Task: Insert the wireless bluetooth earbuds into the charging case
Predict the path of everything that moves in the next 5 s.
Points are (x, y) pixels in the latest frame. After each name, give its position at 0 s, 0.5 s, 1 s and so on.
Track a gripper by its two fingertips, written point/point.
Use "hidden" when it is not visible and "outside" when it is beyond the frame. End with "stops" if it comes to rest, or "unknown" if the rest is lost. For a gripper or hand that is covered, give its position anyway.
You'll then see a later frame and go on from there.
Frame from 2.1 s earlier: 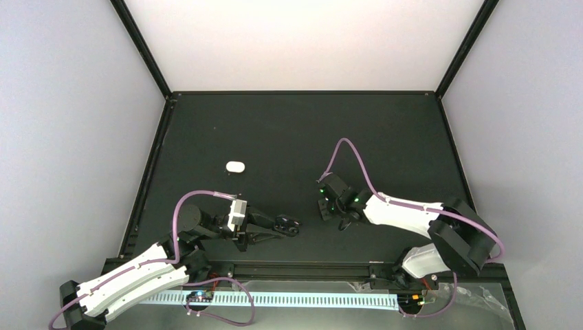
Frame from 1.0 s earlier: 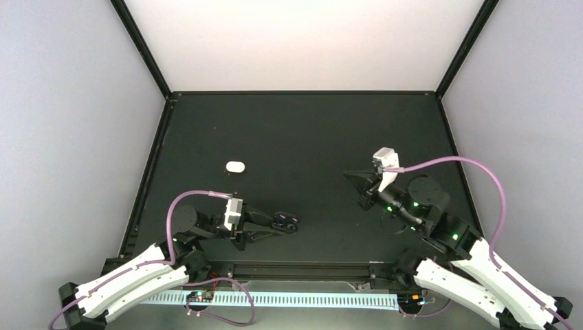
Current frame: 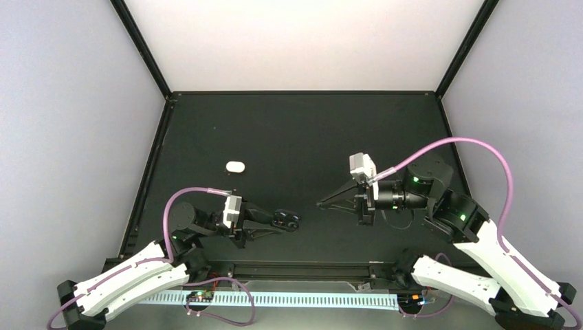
black earbud: (318, 204) (315, 213) (297, 223) (289, 222) stops
right gripper: (317, 202)/(318, 206) (314, 212)/(315, 215) (296, 221)/(298, 225) (288, 220)/(290, 224) (285, 219)/(287, 222) stops

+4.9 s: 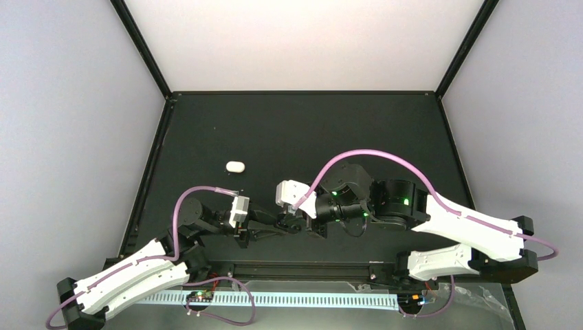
right gripper: (283, 221)/(285, 225) (282, 221)/(284, 225) (282, 221)/(284, 225) (281, 221)/(283, 225) (281, 221)/(283, 225) (281, 219)/(283, 225) (283, 213)/(283, 223) (286, 203)/(284, 220) (296, 191)/(289, 214) stops

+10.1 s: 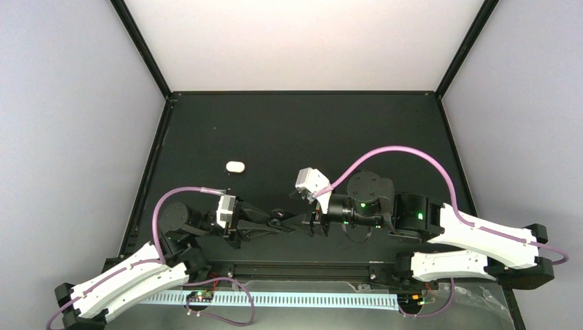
right gripper: (289, 195)/(281, 222) (288, 195)/(280, 222) (292, 194)/(284, 220) (294, 190)/(286, 216) (295, 184)/(287, 211) (290, 193)/(285, 216) (285, 198)/(283, 218) (282, 202)/(282, 222) (281, 205)/(281, 225) stops

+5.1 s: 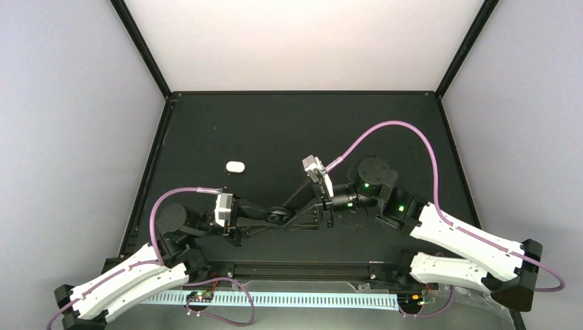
left gripper: (277, 215)/(277, 226) (277, 214)/(277, 226) (277, 214)/(277, 226) (277, 214)/(277, 226) (277, 213)/(278, 225) (277, 213)/(278, 225) (281, 211)/(282, 223) (283, 208)/(284, 221) (285, 207)/(286, 219) stops
right gripper: (281, 207)/(281, 227) (281, 204)/(281, 225) (281, 205)/(281, 226) (281, 206)/(281, 226) (280, 208)/(281, 226) (288, 200)/(288, 220) (290, 206)/(290, 225) (293, 204)/(293, 223) (300, 200)/(297, 219) stops

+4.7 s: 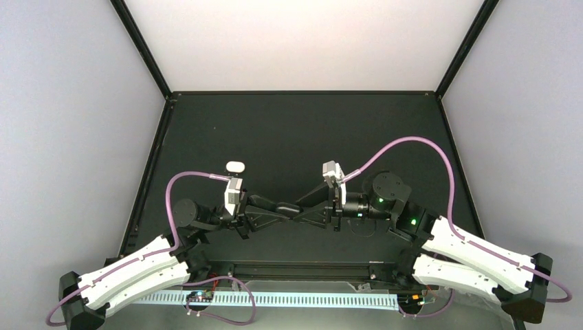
black charging case: (288, 210) (287, 208) (287, 207) (287, 207) (289, 205) (283, 188) (256, 180) (243, 184) stops
left gripper: (287, 205)/(288, 218) (287, 204)/(288, 216) (287, 203)/(288, 215) (287, 203)/(288, 215) (288, 202)/(289, 213) (280, 184)/(283, 193) (253, 176)/(258, 185) (241, 179)/(244, 189) stops
right gripper: (295, 201)/(293, 219) (296, 201)/(293, 216) (296, 201)/(292, 215) (296, 201)/(291, 215) (296, 200)/(292, 216) (325, 177)/(314, 195) (339, 182)/(322, 195) (343, 182)/(325, 194) (341, 182)/(323, 194) stops

